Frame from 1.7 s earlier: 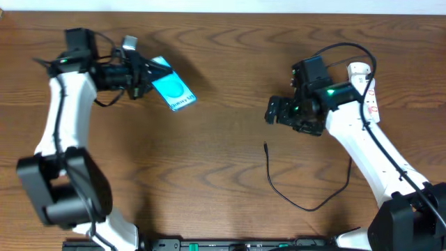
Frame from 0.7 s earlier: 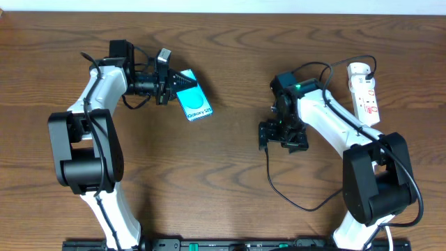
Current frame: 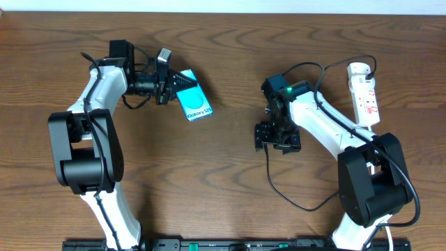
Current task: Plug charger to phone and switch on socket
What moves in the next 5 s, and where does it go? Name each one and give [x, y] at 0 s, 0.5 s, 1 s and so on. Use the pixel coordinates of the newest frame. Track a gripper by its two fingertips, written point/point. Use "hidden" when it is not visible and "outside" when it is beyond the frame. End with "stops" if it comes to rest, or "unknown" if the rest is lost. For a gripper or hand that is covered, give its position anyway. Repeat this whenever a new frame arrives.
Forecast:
blue Galaxy phone: [192, 95] [192, 95] [192, 95] [192, 95] [192, 95] [192, 96] [192, 96] [192, 96] [192, 96] [192, 96] [183, 89]
black charger cable: [323, 139] [323, 139] [323, 139] [323, 139] [323, 139] [323, 139] [323, 139] [322, 139] [318, 135] [314, 131] [290, 123]
robot's left gripper: [196, 86]/[196, 85] [196, 86]/[196, 85] [196, 86]/[196, 85] [196, 86]/[196, 85] [196, 86]/[196, 85] [196, 86]/[196, 85] [196, 86]/[196, 85] [196, 86]/[196, 85] [196, 86]/[196, 85] [196, 87]/[196, 86] [187, 78]/[187, 77]
robot's right gripper: [258, 149]/[282, 152] [257, 154]/[279, 156] [257, 155]/[274, 157] [259, 154]/[274, 155] [262, 154]/[272, 154] [259, 154]/[269, 154] [261, 154]/[269, 154] [265, 154]/[265, 154] [264, 154]/[264, 154] [251, 130]/[251, 130] [206, 125]/[206, 125]

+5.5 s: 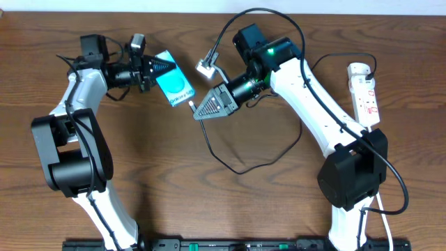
blue Galaxy phone: [171, 78] [167, 56] [166, 47] [166, 46] [166, 45] [175, 47] [178, 47] [187, 49] [190, 50] stops
black charger cable: [281, 119] [278, 107] [276, 104] [276, 107] [277, 111] [278, 110] [279, 109] stops
robot's left gripper: [175, 66]/[175, 65] [169, 36]/[169, 35] [168, 34]/[168, 34] [168, 33]/[168, 33] [168, 33]/[168, 32] [181, 35]/[181, 34] [181, 35]/[181, 34] [192, 38]/[192, 37] [193, 38]/[193, 37] stops
robot's right gripper: [195, 115]/[195, 115] [198, 94]/[198, 94] [191, 79]/[191, 79] [193, 95]/[193, 95] [194, 105]/[194, 105] [197, 106]/[197, 106] [202, 100]/[202, 100] [202, 97]/[202, 97] [205, 94]/[205, 94] stops

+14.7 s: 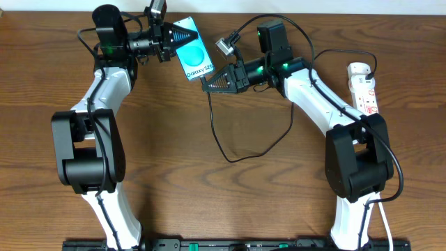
blue Galaxy phone: [192, 49] [193, 50] [194, 52] [194, 52] [193, 51] [190, 51] [184, 44] [183, 69] [176, 97] [169, 109] [166, 116]
black charger cable: [281, 106] [281, 107] [281, 107] [281, 107] [281, 107] [280, 107] [283, 100] [285, 109] [285, 123] [283, 128] [281, 131]
robot's left gripper: [198, 37]/[198, 36] [198, 36]/[198, 35] [200, 39]/[200, 39] [200, 40]/[200, 39] [200, 40]/[200, 39] [196, 39]/[196, 38] [187, 30]/[187, 29] [184, 64]/[184, 63] [177, 92]/[177, 91] [168, 104]/[169, 103] [165, 110]/[166, 109]
robot's right gripper: [204, 87]/[204, 87] [204, 86]/[204, 86] [204, 82]/[205, 84] [203, 79]/[207, 85] [234, 57]/[237, 68] [279, 73]/[305, 84] [294, 86]/[325, 95] [295, 90]/[326, 99] [295, 90]/[326, 99] [295, 91]/[326, 100] [291, 93]/[323, 101]

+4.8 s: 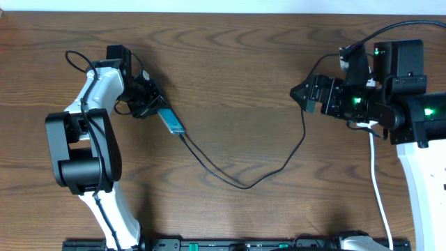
blue Galaxy phone: [166, 114] [167, 119] [168, 123] [169, 126] [169, 127] [169, 128] [170, 129] [172, 129] stops
black charger cable: [281, 130] [281, 133] [282, 135] [282, 137] [282, 137] [283, 138] stops
robot's left gripper: [166, 108]/[167, 108] [167, 115]/[168, 114] [169, 122]/[170, 121] [169, 122]/[170, 121] [168, 123]/[171, 121] [167, 126]/[172, 122] [167, 128]/[172, 125] stops

